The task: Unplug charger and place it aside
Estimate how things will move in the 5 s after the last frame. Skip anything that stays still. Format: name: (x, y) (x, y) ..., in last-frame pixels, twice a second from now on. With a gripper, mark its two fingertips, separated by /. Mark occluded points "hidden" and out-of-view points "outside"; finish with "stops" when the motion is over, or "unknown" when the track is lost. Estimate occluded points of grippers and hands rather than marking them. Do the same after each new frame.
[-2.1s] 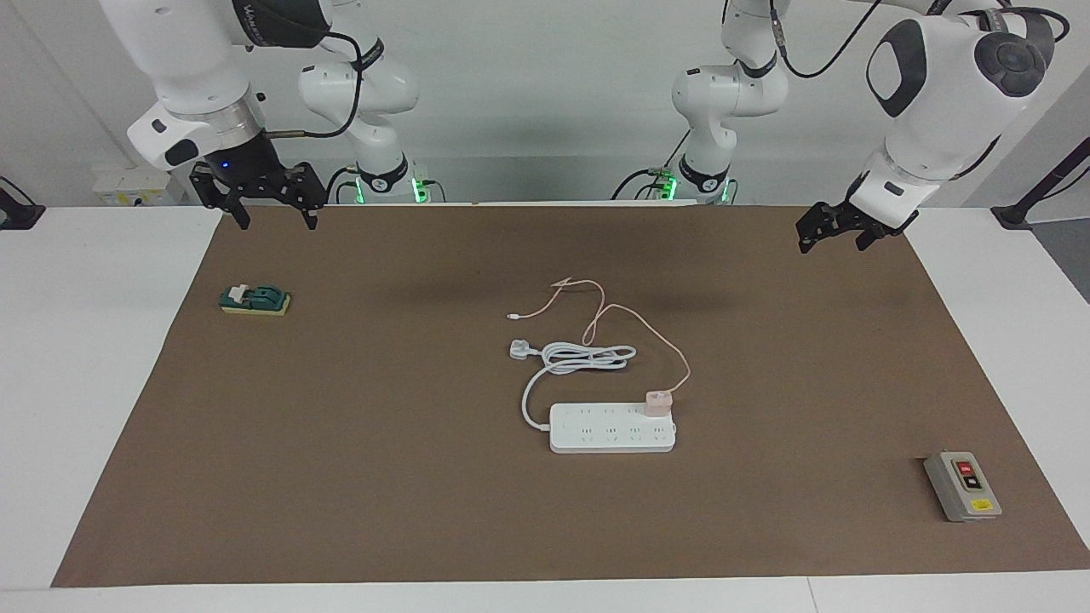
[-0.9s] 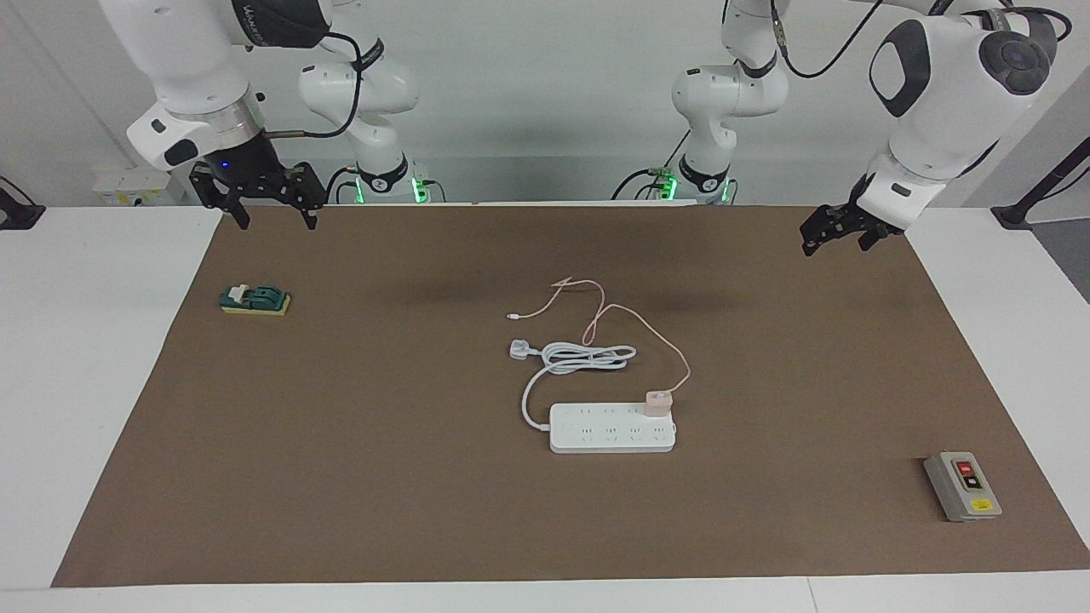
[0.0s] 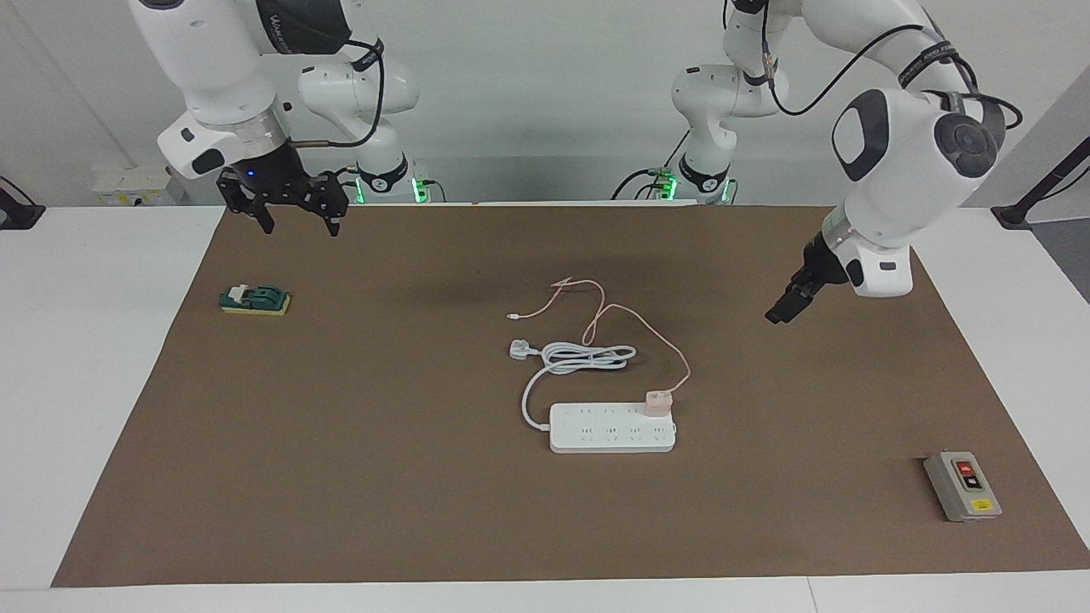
pink charger with cable: (657, 404) (657, 404) (657, 404) (657, 404) (657, 404) (657, 404) (657, 404) (657, 404) (663, 402) (698, 390) (801, 336)
robot's left gripper: (774, 319)/(797, 284) (744, 398)/(733, 350) (680, 414)/(668, 369) (668, 421)/(656, 377) (665, 418)/(658, 391) (664, 415)/(660, 400) (664, 415)/(660, 400) (664, 415)/(659, 400) (664, 414)/(660, 400) (706, 401)/(702, 385) (809, 347)/(806, 332)
robot's right gripper: (276, 230)/(336, 232) (384, 271)/(433, 285) (482, 306)/(517, 332) (546, 360)/(566, 399) (567, 389)/(580, 432) (570, 398)/(581, 442) (568, 405)/(579, 449) stops

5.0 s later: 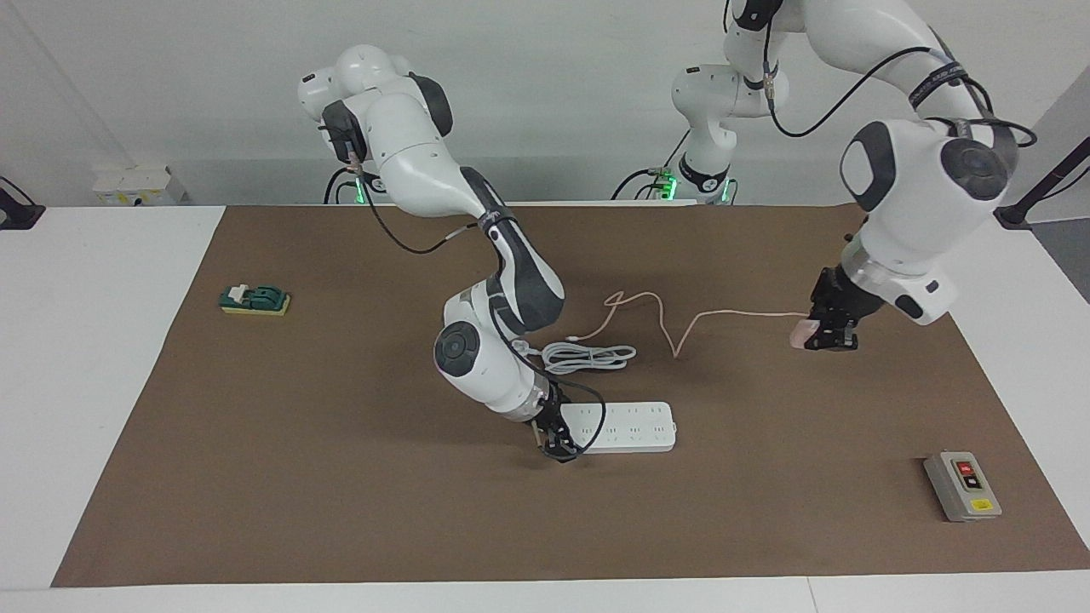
pink charger with cable: (806, 334) (870, 316) (875, 351) (926, 400) stops
robot's left gripper: (814, 345)/(811, 330) (907, 306)/(907, 292) (893, 314)/(899, 282) (871, 300)/(900, 274) (816, 239)/(863, 229) (818, 237)/(866, 232) (808, 237)/(858, 233) (810, 237)/(860, 234) (810, 239)/(861, 236) (812, 228)/(866, 226) (815, 229)/(869, 230)
robot's right gripper: (568, 408)/(578, 451) (570, 405)/(581, 449) (545, 373)/(559, 420) (465, 337)/(484, 383) (365, 294)/(399, 328) (280, 271)/(338, 285) (224, 244)/(293, 239) (206, 190)/(273, 185) (213, 193)/(280, 191) (212, 195)/(279, 193) (222, 200)/(288, 197)

